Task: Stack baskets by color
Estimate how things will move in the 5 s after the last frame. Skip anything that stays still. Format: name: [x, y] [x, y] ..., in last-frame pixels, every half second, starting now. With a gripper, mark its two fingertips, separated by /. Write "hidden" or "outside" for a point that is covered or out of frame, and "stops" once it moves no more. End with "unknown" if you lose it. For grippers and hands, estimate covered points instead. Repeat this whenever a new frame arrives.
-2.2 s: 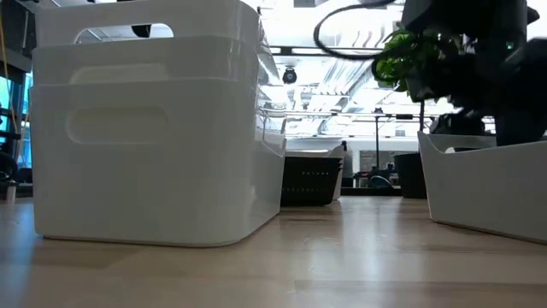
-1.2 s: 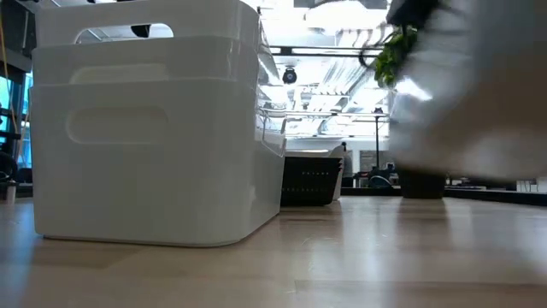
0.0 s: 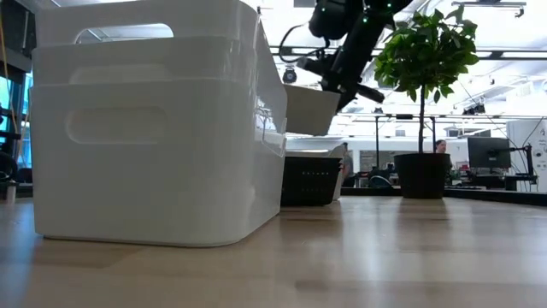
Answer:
gray plastic basket: [288, 107] [292, 123] [295, 136] [294, 141] [292, 151] stops
stack of white baskets: [162, 127] [162, 127] [162, 127] [162, 127] [162, 127] [162, 127] [162, 127] [162, 127] [161, 127] [150, 133] [117, 145]
robot's left gripper: outside outside outside outside outside outside outside outside [214, 60]/[214, 60] [169, 144]/[169, 144] [130, 142]/[130, 142]
robot's right gripper: [323, 122]/[323, 122] [334, 133]/[334, 133] [337, 143]/[337, 143] [334, 149]/[335, 149] [326, 128]/[343, 133] [360, 105]/[374, 112] [353, 48]/[354, 75] [354, 48]/[353, 66] [353, 66]/[354, 68] [355, 71]/[356, 72] [356, 73]/[356, 73]

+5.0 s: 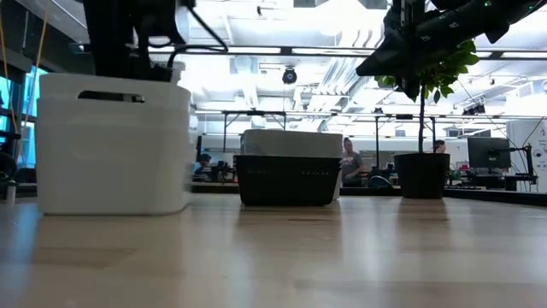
stack of white baskets: [117, 145] [124, 152] [129, 154] stops
stack of black baskets: [287, 181] [287, 181] [287, 181] [287, 181] [287, 181] [357, 181] [384, 182] [400, 182] [420, 182] [456, 183] [459, 183]
robot's left gripper: [130, 142]/[130, 142] [155, 137]/[155, 137] [160, 97]/[160, 97] outside outside outside outside stops
robot's right gripper: [356, 73]/[356, 73] [355, 73]/[355, 73] [353, 71]/[353, 71] [320, 101]/[320, 101] [293, 169]/[293, 169] [394, 169]/[394, 169] [428, 152]/[428, 152] [344, 144]/[344, 144] [361, 174]/[361, 174] [406, 162]/[406, 162] [398, 162]/[398, 162]

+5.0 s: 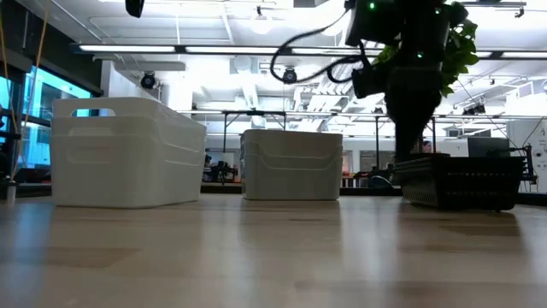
gray plastic basket: [291, 153] [291, 153] [291, 153] [293, 153] [297, 151] [303, 146] [274, 138] [278, 140] [288, 141] stops
stack of gray baskets: [291, 173] [291, 173] [291, 173] [293, 173] [297, 173] [303, 171] [273, 167] [278, 168] [288, 169] stops
robot's right gripper: [398, 162]/[398, 162] [427, 171]/[427, 171] [320, 102]/[320, 102] [283, 137]/[283, 137] [310, 162]/[310, 162] [280, 151]/[280, 151] [268, 132]/[268, 132] [317, 135]/[317, 135] [330, 92]/[330, 92] [368, 28]/[368, 28] [381, 13]/[381, 13]

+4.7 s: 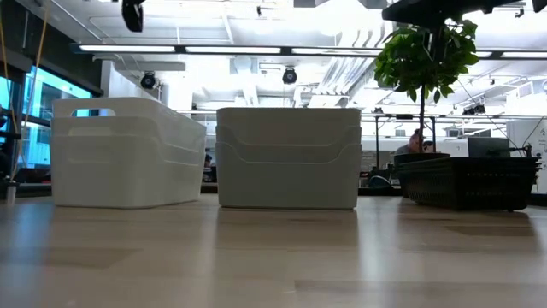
robot's left gripper: outside outside [152, 28]/[152, 28] [145, 49]/[145, 49] [143, 64]/[143, 64] stops
robot's right gripper: [380, 16]/[380, 16] [378, 18]/[378, 18] [374, 25]/[374, 25] [373, 26]/[373, 26] [373, 25]/[373, 25] [380, 10]/[380, 10] outside outside [446, 64]/[446, 64] [442, 70]/[442, 70] [442, 70]/[442, 70]

